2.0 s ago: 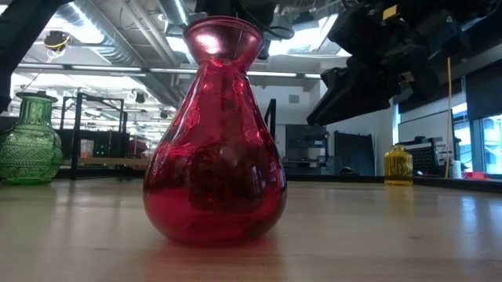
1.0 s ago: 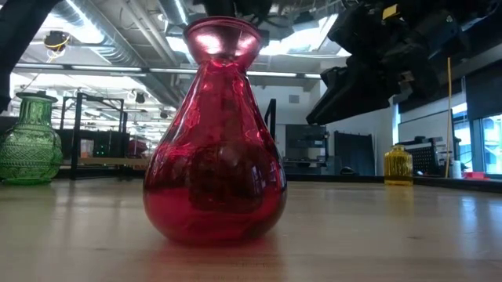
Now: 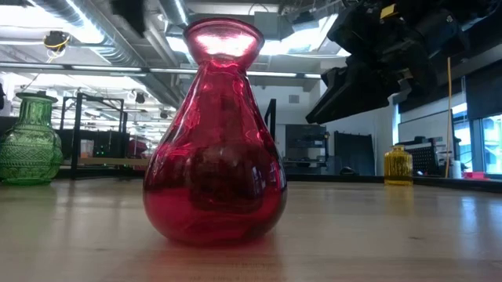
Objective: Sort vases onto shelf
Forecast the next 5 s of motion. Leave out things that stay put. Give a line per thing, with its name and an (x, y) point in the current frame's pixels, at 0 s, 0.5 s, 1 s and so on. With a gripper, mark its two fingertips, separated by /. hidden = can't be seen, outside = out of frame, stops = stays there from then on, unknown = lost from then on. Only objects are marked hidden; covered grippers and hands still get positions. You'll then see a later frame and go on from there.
round embossed green vase: (31, 139) (31, 139) (31, 139) (34, 139) (44, 138) (54, 138) (119, 91) (162, 82) (191, 105) hidden hidden
robot's left gripper: (145, 39)/(146, 33) (72, 65)/(71, 61) (40, 91)/(39, 91) (37, 106)/(35, 108) (52, 111)/(51, 111) (62, 108)/(61, 108) (114, 61)/(114, 60) (156, 54)/(156, 53) (188, 84)/(188, 84) (199, 105)/(199, 106) (209, 106)/(209, 106)
robot's right gripper: (314, 121)/(308, 121) (312, 118)/(306, 118) (310, 137)/(304, 136) (307, 135)/(302, 134) (306, 133)/(300, 132) stops

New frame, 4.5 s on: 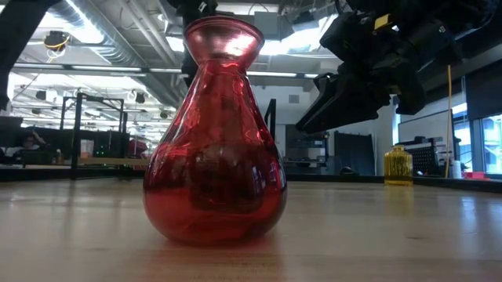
robot's left gripper: (199, 105)/(199, 106) (209, 106)/(209, 106) (211, 115)/(211, 116) (216, 114)/(216, 116) (219, 105)/(219, 107) (214, 76)/(215, 76) (195, 26)/(196, 22) outside outside outside outside

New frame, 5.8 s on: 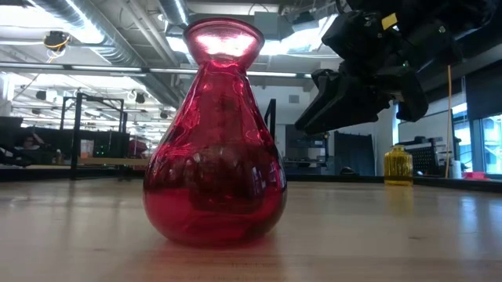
conical green vase: hidden hidden hidden hidden (148, 87) (191, 81) hidden hidden hidden hidden hidden
robot's left gripper: outside outside outside (8, 46)/(5, 44) (146, 48)/(145, 47) (189, 57)/(189, 57) (197, 95)/(197, 96) (208, 109)/(208, 110) (209, 114)/(209, 114) stops
robot's right gripper: (304, 132)/(297, 129) (304, 132)/(297, 128) (304, 131)/(297, 128) (303, 131)/(297, 128) (303, 131)/(298, 129) (308, 137)/(303, 135) (311, 140)/(305, 139) stops

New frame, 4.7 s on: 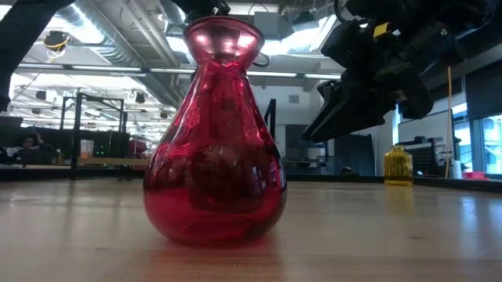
dark bottle-shaped glass vase: (225, 161) (225, 161) (225, 161) (225, 161) (225, 161) (225, 161) (225, 161) (225, 161) (225, 161) (224, 157) (220, 136)
robot's left gripper: (213, 114)/(213, 115) (213, 114)/(213, 115) (213, 108)/(212, 110) (215, 72)/(215, 73) (230, 40)/(229, 35) (230, 72)/(228, 64) (246, 81)/(245, 69) (241, 114)/(241, 106) (235, 133)/(233, 127) (238, 134)/(238, 133) (232, 92)/(232, 91)
robot's right gripper: (311, 141)/(305, 139) (311, 141)/(305, 139) (311, 141)/(305, 139) (311, 140)/(305, 139) (310, 140)/(305, 138) (304, 132)/(299, 130) (312, 136)/(305, 135) (318, 137)/(309, 135) (319, 138)/(311, 136) stops

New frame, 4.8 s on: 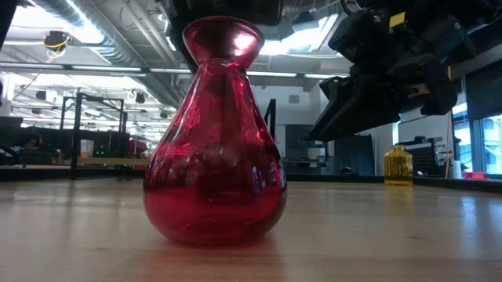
dark bottle-shaped glass vase: (222, 152) (217, 111) (215, 115) (213, 118) hidden hidden hidden hidden hidden hidden hidden
robot's left gripper: (237, 116)/(237, 115) (213, 75)/(213, 75) (213, 83)/(214, 83) (209, 98)/(209, 98) (203, 118)/(203, 118) (205, 123)/(205, 123) (212, 121)/(212, 121) (212, 121)/(212, 121) (209, 121)/(211, 121) (210, 112)/(212, 112) (207, 131)/(207, 131)

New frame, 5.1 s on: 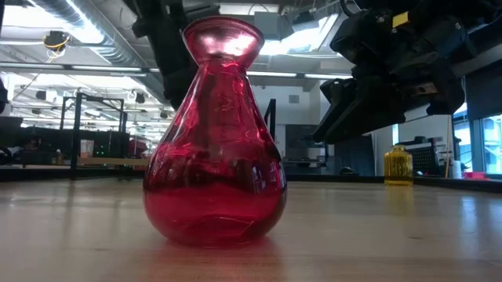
red glass vase: (217, 137) (217, 137) (217, 137) (217, 137) (217, 137) (217, 137) (217, 137) (217, 137) (215, 136) (210, 136) (245, 129)
robot's left gripper: (202, 137)/(203, 137) (209, 139)/(210, 140) (212, 139)/(213, 140) (218, 111)/(219, 110) (222, 33)/(220, 22) outside outside (218, 39)/outside (224, 93)/(231, 60) (224, 96)/(226, 76) (224, 80)/(224, 77)
robot's right gripper: (325, 142)/(316, 140) (322, 139)/(314, 138) (323, 139)/(314, 138) (323, 139)/(314, 138) (321, 139)/(313, 138) (300, 109)/(293, 109) (320, 120)/(311, 123) (328, 135)/(319, 138) (325, 135)/(317, 138) stops

